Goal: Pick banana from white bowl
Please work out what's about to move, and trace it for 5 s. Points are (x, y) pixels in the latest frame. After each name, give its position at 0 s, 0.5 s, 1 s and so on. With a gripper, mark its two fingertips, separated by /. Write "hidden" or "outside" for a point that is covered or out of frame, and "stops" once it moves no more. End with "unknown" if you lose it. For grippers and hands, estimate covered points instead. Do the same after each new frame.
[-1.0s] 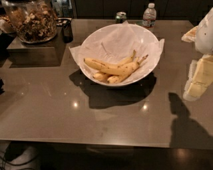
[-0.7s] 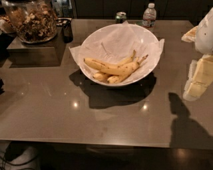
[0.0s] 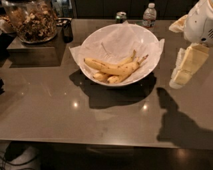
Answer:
long spotted yellow banana: (116, 67) (116, 67) (116, 67) (116, 67) (116, 67) (116, 67) (116, 67) (116, 67) (116, 67) (115, 67) (117, 62)
robot gripper: (174, 86)/(170, 29) (158, 78)/(153, 24) (141, 70)/(136, 20) (129, 65)/(124, 19) (124, 66)/(122, 24) (120, 61)/(119, 34) (116, 66)/(117, 41) (114, 74)/(114, 50) (111, 79)/(112, 56) (110, 76)/(111, 61) (114, 71)/(115, 58)

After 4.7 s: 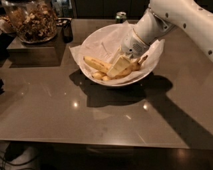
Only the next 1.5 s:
long spotted yellow banana: (114, 67) (119, 60) (123, 52) (126, 47)
robot gripper: (110, 75)/(110, 63) (116, 68)/(117, 56) (123, 61)/(124, 48) (127, 57)/(128, 43)

